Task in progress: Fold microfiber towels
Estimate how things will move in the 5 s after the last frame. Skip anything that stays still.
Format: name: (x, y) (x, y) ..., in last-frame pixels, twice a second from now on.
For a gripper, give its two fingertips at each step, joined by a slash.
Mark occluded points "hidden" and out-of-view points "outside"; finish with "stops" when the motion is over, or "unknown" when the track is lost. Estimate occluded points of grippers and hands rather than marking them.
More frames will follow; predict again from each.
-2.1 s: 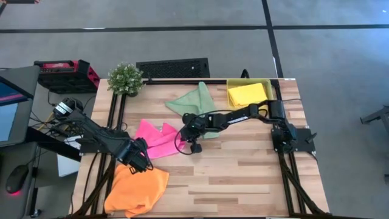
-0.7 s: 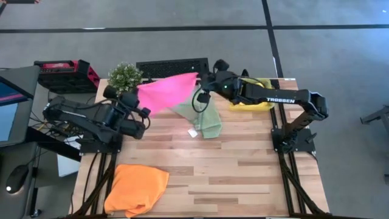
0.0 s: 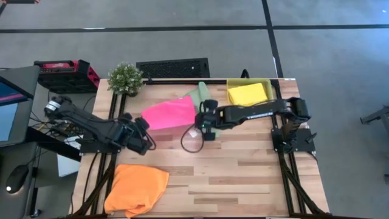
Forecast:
robot's left gripper: (145, 129)/(145, 129) (143, 146)/(143, 146) (144, 131)/(144, 131) (139, 122)/(139, 122) (139, 118)/(139, 118) (138, 115)/(140, 116) (139, 121)/(143, 124) (143, 128)/(147, 131) stops
robot's right gripper: (202, 119)/(202, 119) (201, 136)/(201, 135) (193, 117)/(193, 117) (192, 106)/(192, 106) (192, 102)/(192, 101) (191, 101)/(191, 98) (190, 102)/(192, 96) (189, 121)/(189, 114) (190, 124)/(190, 118) stops

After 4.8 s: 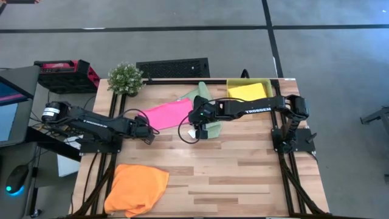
pink microfiber towel: (167, 115) (171, 114) (175, 113) (179, 113) stops
robot's left gripper: (141, 130)/(145, 132) (144, 130)/(144, 131) (155, 120)/(155, 120) (172, 113)/(172, 113) (186, 112)/(186, 112) (188, 116)/(188, 117) (185, 114)/(187, 119) (177, 109)/(179, 114) (183, 97)/(185, 102) (178, 105)/(180, 110) (167, 117)/(170, 122)
robot's right gripper: (190, 125)/(190, 118) (191, 125)/(191, 118) (196, 120)/(196, 113) (200, 118)/(201, 111) (206, 115)/(207, 109) (206, 115)/(207, 108) (206, 115)/(207, 108) (206, 115)/(207, 108) (206, 114)/(207, 107) (208, 118)/(208, 112) (188, 127)/(186, 120)

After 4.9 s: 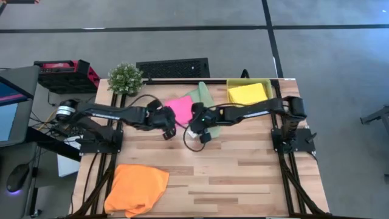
pink microfiber towel: (181, 111) (180, 112) (180, 112) (180, 112) (180, 112) (184, 110) (196, 106) (211, 103) (228, 97) (241, 96) (245, 95)
robot's right gripper: (191, 127)/(189, 121) (184, 125)/(183, 119) (187, 122)/(186, 116) (187, 124)/(186, 119) (187, 119)/(187, 118) (190, 112)/(190, 112) (210, 104)/(210, 104) (226, 97)/(226, 96) (238, 92)/(238, 92) (251, 95)/(251, 95) (254, 95)/(254, 95)

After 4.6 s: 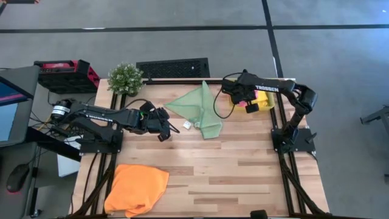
robot's left gripper: (163, 116)/(166, 121) (163, 116)/(166, 121) (163, 116)/(166, 121) (163, 118)/(166, 123) (162, 115)/(166, 120) (160, 119)/(163, 124) (161, 120)/(164, 124) (161, 120)/(164, 125) (161, 120)/(164, 125) (166, 116)/(169, 121) (165, 106)/(168, 110)
robot's right gripper: (252, 96)/(252, 95) (253, 96)/(253, 95) (254, 96)/(253, 91) (253, 96)/(253, 88) (231, 105)/(231, 98) (213, 121)/(210, 114) (206, 121)/(203, 116) (213, 123)/(210, 119) (212, 128)/(210, 124) (207, 142)/(207, 141) (207, 137)/(207, 136)

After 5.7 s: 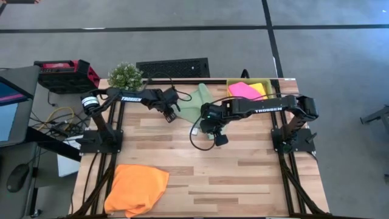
green microfiber towel: (199, 111) (198, 112) (196, 114) (194, 117) (192, 120) (191, 121) (190, 122) stops
robot's left gripper: (168, 107)/(170, 111) (168, 112)/(168, 113) (168, 118)/(168, 118) (163, 127)/(163, 127) (164, 134)/(164, 135) (167, 135)/(167, 136) (169, 133)/(169, 133) (167, 136)/(167, 136) (167, 138)/(167, 138) (170, 136)/(170, 136) (170, 130)/(170, 130)
robot's right gripper: (206, 132)/(206, 131) (206, 129)/(206, 128) (203, 126)/(202, 124) (192, 129)/(192, 123) (181, 132)/(180, 124) (177, 132)/(175, 124) (178, 134)/(175, 127) (178, 134)/(175, 127) (175, 136)/(172, 130) (176, 141)/(172, 134) (178, 143)/(174, 136)

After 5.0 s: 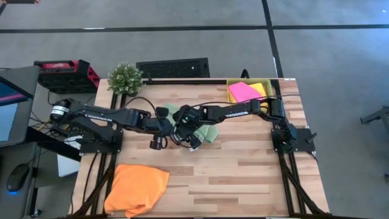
green microfiber towel: (188, 124) (187, 125) (185, 127) (185, 128) (185, 128) (185, 128) (183, 128) (180, 129) (177, 129) (173, 130) (171, 131)
robot's left gripper: (170, 130)/(170, 130) (167, 135)/(167, 135) (164, 140)/(164, 140) (166, 140)/(166, 140) (167, 136)/(167, 136) (168, 134)/(168, 134) (161, 133)/(161, 133) (156, 138)/(156, 138) (150, 146)/(150, 146) (149, 148)/(149, 148) (148, 150)/(148, 150)
robot's right gripper: (178, 143)/(174, 136) (178, 142)/(174, 135) (173, 140)/(169, 133) (172, 143)/(167, 137) (175, 144)/(170, 138) (178, 145)/(173, 139) (186, 144)/(182, 138) (193, 138)/(190, 131) (196, 127)/(194, 120) (200, 124)/(199, 117) (202, 126)/(201, 119)

